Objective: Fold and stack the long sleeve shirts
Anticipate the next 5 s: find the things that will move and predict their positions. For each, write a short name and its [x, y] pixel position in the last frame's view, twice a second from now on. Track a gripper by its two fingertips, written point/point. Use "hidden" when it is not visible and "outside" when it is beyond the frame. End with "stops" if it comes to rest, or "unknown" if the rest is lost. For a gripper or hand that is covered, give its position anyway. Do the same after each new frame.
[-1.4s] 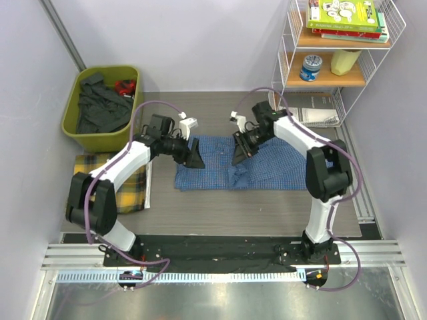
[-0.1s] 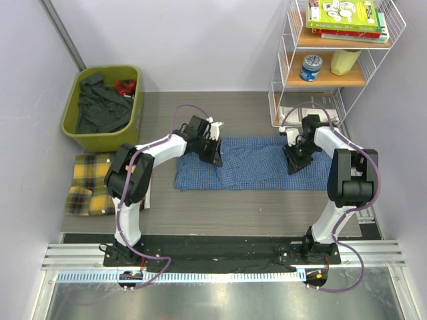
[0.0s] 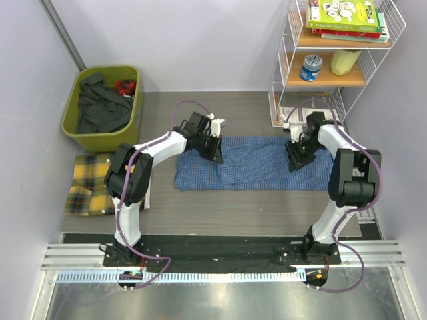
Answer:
robot's left gripper: [222, 162]/[222, 162] [213, 159]/[216, 160] [243, 122]/[249, 127] [255, 143]/[261, 146] [261, 141]/[265, 143] [264, 143]/[264, 143] [255, 139]/[255, 139] [241, 137]/[249, 140] [230, 141]/[237, 145] [170, 127]/[184, 128] [154, 141]/[169, 140]
robot's right gripper: [290, 171]/[295, 169] [295, 160]/[301, 158] [305, 156]/[313, 154] [311, 160]/[320, 160] [307, 159]/[315, 162] [312, 159]/[312, 159] [316, 163]/[316, 163] [313, 162]/[317, 164] [298, 155]/[309, 154] [227, 167]/[237, 157] [214, 174]/[225, 165]

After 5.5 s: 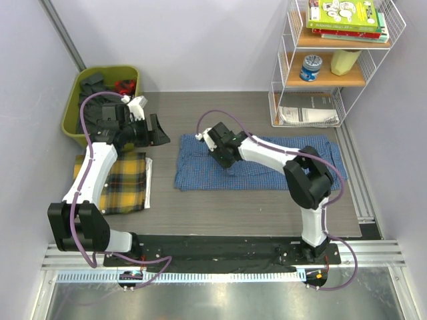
blue checked long sleeve shirt: [261, 163] [266, 155] [263, 159] [261, 161] [260, 163] [260, 163] [260, 163] [260, 163] [256, 165] [224, 183] [222, 186]
robot's left gripper: [155, 141]/[169, 139] [159, 142]/[175, 141] [159, 147]/[175, 147] [158, 149]/[174, 149] [157, 150]/[174, 151] [157, 153]/[174, 153] [156, 155]/[173, 155] [168, 140]/[183, 144] [200, 153]/[209, 163] [163, 199]/[170, 210] [151, 186]/[166, 197]
robot's right gripper: [226, 164]/[226, 164] [306, 86]/[306, 86] [290, 105]/[290, 105] [240, 127]/[240, 126] [224, 147]/[224, 147] [221, 151]/[221, 151] [210, 160]/[210, 160] [217, 166]/[227, 158] [279, 159]/[293, 155] [288, 169]/[301, 165] [269, 174]/[272, 172]

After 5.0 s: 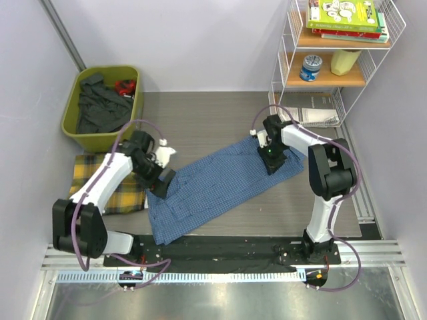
blue checked long sleeve shirt: [223, 186] [196, 172] [198, 166] [197, 165] [211, 156] [222, 153] stops
robot's left gripper: [151, 186]/[166, 197] [143, 168]/[162, 177] [153, 172]/[168, 183] [159, 176]/[173, 190] [174, 179]/[183, 197] [202, 188]/[210, 206] [200, 165]/[209, 189] [188, 201]/[184, 224] [195, 212]/[190, 225] [193, 204]/[187, 223] [195, 210]/[195, 211]
robot's right gripper: [269, 174]/[272, 172] [229, 135]/[231, 133] [251, 126]/[255, 123] [223, 146]/[226, 144] [238, 124]/[241, 122] [239, 120]/[246, 115] [251, 116]/[267, 101] [253, 223]/[249, 201] [254, 224]/[248, 211] [254, 225]/[247, 208] [245, 211]/[245, 211]

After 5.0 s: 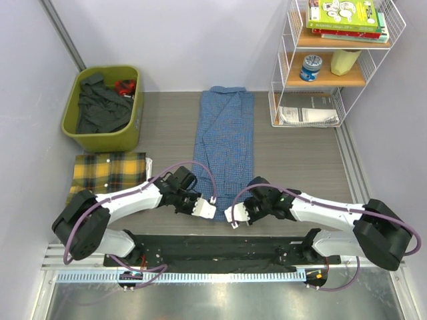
blue checked long sleeve shirt: [223, 154] [224, 153] [224, 152] [224, 149] [224, 144] [224, 139] [224, 139] [224, 139] [224, 141] [224, 147] [223, 149]
robot's left gripper: [195, 210]/[195, 211] [194, 221]/[194, 221] [196, 208]/[196, 208] [200, 171]/[200, 171] [202, 142]/[202, 142] [200, 143]/[201, 145] [178, 128]/[190, 135] [190, 171]/[200, 170] [198, 174]/[202, 174] [195, 185]/[195, 185] [184, 169]/[193, 170]
robot's right gripper: [245, 211]/[245, 211] [251, 218]/[250, 218] [252, 201]/[252, 201] [251, 166]/[251, 166] [246, 141]/[246, 141] [242, 142]/[243, 133] [259, 117]/[273, 107] [248, 164]/[258, 164] [244, 170]/[251, 171] [249, 182]/[249, 182] [250, 171]/[261, 169]

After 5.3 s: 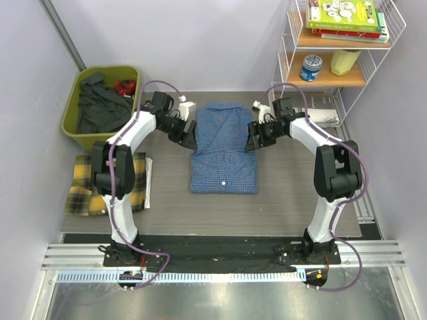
blue checked long sleeve shirt: [223, 149] [224, 149] [224, 147] [224, 146] [223, 146] [224, 146] [224, 146] [223, 145] [223, 154] [223, 163] [223, 163]
robot's left gripper: [189, 144]/[198, 149] [200, 151]/[205, 156] [206, 145]/[206, 145] [205, 144]/[206, 144] [196, 140]/[209, 143] [214, 180]/[223, 173] [202, 181]/[210, 175] [213, 148]/[221, 143] [206, 162]/[214, 156] [191, 152]/[205, 171] [205, 202]/[203, 219]
robot's right gripper: [245, 150]/[255, 148] [245, 153]/[248, 152] [244, 146]/[244, 146] [242, 145]/[246, 144] [237, 136]/[250, 133] [221, 175]/[230, 181] [233, 176]/[241, 184] [228, 148]/[236, 153] [229, 162]/[236, 165] [226, 162]/[231, 161] [220, 176]/[222, 176]

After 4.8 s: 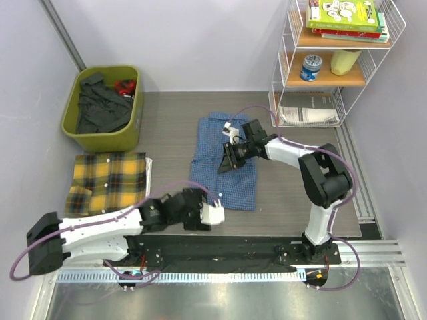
blue checked long sleeve shirt: [223, 163] [223, 163] [223, 169] [224, 192] [225, 190] [224, 188] [222, 200] [222, 204] [222, 204] [222, 202] [223, 197]
robot's left gripper: [199, 193]/[201, 216] [213, 199]/[212, 210] [216, 210]/[216, 210] [214, 224]/[214, 224] [219, 179]/[219, 180] [212, 168]/[213, 177] [208, 192]/[209, 198] [213, 185]/[215, 194] [221, 186]/[222, 197] [224, 192]/[224, 193] [224, 175]/[224, 175]
robot's right gripper: [219, 172]/[221, 171] [220, 176]/[222, 176] [218, 182]/[222, 181] [221, 144]/[226, 140] [224, 160]/[227, 158] [224, 162]/[226, 161] [227, 178]/[228, 177] [228, 158]/[229, 158] [224, 179]/[225, 179] stops

